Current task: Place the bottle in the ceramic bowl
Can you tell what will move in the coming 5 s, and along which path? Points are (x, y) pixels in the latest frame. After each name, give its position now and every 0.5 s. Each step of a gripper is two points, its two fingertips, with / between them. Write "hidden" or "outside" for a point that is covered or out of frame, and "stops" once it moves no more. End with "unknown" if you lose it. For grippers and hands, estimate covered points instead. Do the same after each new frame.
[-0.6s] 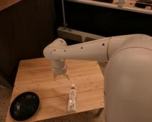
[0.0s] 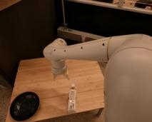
robot's right gripper: (54, 79)/(69, 78) (54, 79)/(69, 78) (54, 79)/(69, 78) (54, 79)/(69, 78) (66, 82)/(81, 83) (77, 87)/(90, 91) (76, 85)/(87, 90) (71, 84)/(83, 87) (66, 85)/(78, 88) (63, 89)/(75, 90) (64, 92)/(75, 92)

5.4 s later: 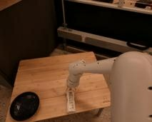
small bottle with white label: (71, 100) (69, 99) (67, 95) (59, 87) (51, 81) (45, 82) (39, 84) (34, 86) (32, 89) (31, 90) (31, 92)
robot's right gripper: (68, 92)/(71, 92) (68, 91)/(69, 91) (68, 86)/(69, 86) (62, 78)/(63, 79) (49, 72)/(50, 72) (36, 74)/(37, 74) (35, 75)/(36, 75) (32, 77)/(33, 76) (29, 79)/(30, 79) (24, 84)/(27, 83) (18, 86)/(31, 82)

